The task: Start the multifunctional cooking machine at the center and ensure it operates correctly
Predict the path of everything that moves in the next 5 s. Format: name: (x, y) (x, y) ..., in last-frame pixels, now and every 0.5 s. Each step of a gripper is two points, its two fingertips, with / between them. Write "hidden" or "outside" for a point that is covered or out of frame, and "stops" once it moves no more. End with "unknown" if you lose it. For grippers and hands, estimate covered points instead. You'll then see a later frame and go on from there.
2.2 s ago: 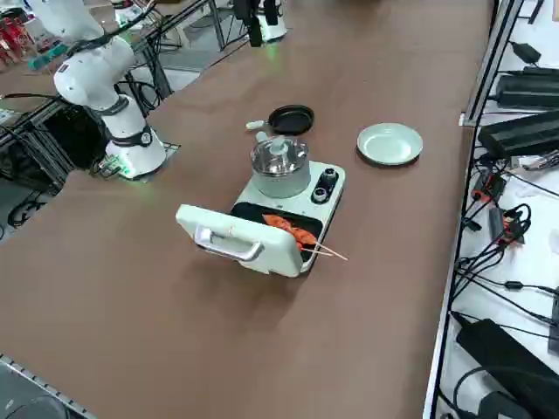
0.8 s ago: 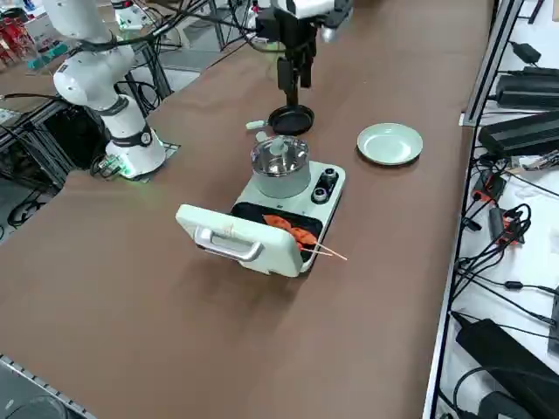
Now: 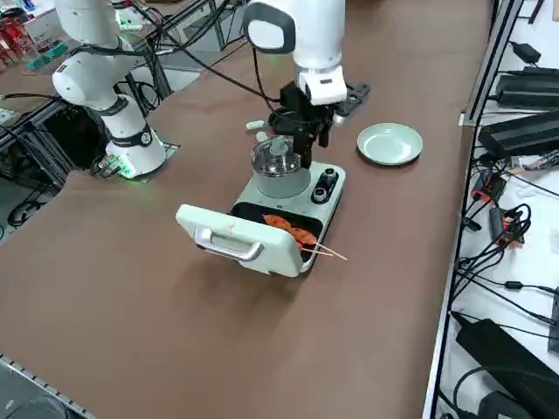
gripper: (306, 165)/(323, 145) (325, 164)/(342, 147) (326, 165)/(345, 151) (323, 168)/(344, 158) (322, 173)/(341, 164) (321, 175)/(340, 167) (322, 177)/(340, 169) (322, 177)/(340, 169) (322, 178)/(338, 171) stops

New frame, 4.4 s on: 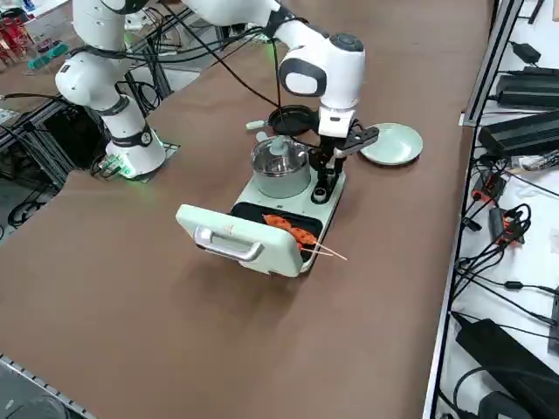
gripper: (322, 179)/(337, 172) (324, 179)/(335, 173) (325, 179)/(335, 173) (326, 180)/(334, 172) (327, 180)/(333, 172) (329, 181)/(331, 171) (330, 181)/(329, 171) (331, 181)/(328, 171) (334, 188)/(327, 166) (348, 167)/(343, 144) (336, 126)/(343, 104)

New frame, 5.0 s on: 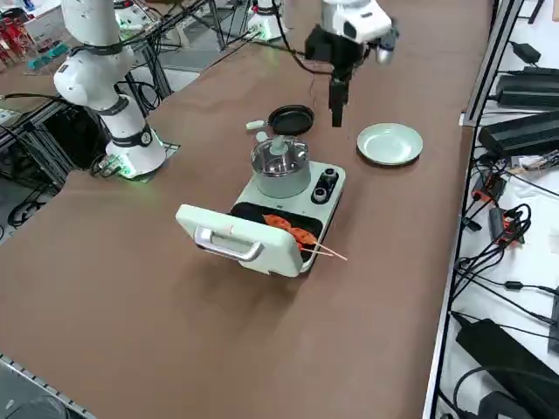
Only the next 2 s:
gripper: (336, 126)/(343, 104) (308, 76)/(321, 54) (283, 62)/(298, 40) (253, 54)/(269, 33) (246, 54)/(264, 34)

